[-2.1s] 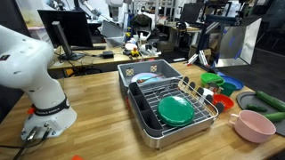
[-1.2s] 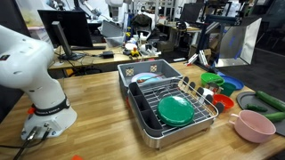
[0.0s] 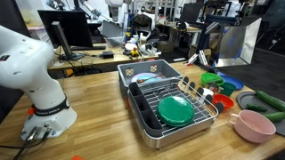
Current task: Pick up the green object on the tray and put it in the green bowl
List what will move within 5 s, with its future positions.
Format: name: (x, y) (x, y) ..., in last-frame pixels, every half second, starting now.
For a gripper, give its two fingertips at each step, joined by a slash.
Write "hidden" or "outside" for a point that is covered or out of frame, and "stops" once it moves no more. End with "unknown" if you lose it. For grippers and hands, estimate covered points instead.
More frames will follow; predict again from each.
small dark green cucumber: (256, 108) (256, 108) (256, 108) (256, 108) (256, 108) (256, 108) (256, 108) (256, 108) (256, 108) (256, 107) (256, 97)
gripper: outside/(271, 51) outside/(264, 62) (283, 72)/(265, 61) (272, 84)/(259, 74) (259, 96)/(251, 88) (257, 102)/(251, 94) (258, 103)/(251, 95) (259, 111)/(252, 103) (257, 111)/(252, 104) (254, 108)/(252, 105) (252, 101)/(251, 99)

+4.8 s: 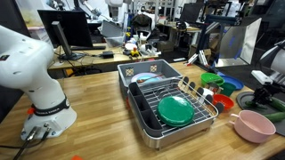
small dark green cucumber: (256, 106) (256, 83) (250, 69) (246, 63) (243, 62) (236, 60) (222, 60) (213, 67) (210, 68) (209, 69) (207, 74)
gripper: (253, 106)/(252, 104) (254, 86)/(253, 84) (246, 65)/(245, 62) (244, 64)/(243, 62) (244, 64)/(243, 62) (237, 61)/(236, 59) (221, 61)/(219, 58) (211, 68)/(210, 66) (208, 69)/(207, 67) (208, 69)/(207, 67) (204, 74)/(203, 72)

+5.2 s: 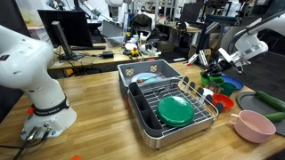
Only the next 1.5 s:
gripper: (204, 76)/(203, 74) (205, 79)/(204, 76) (209, 78)/(205, 71) (215, 74)/(211, 65)

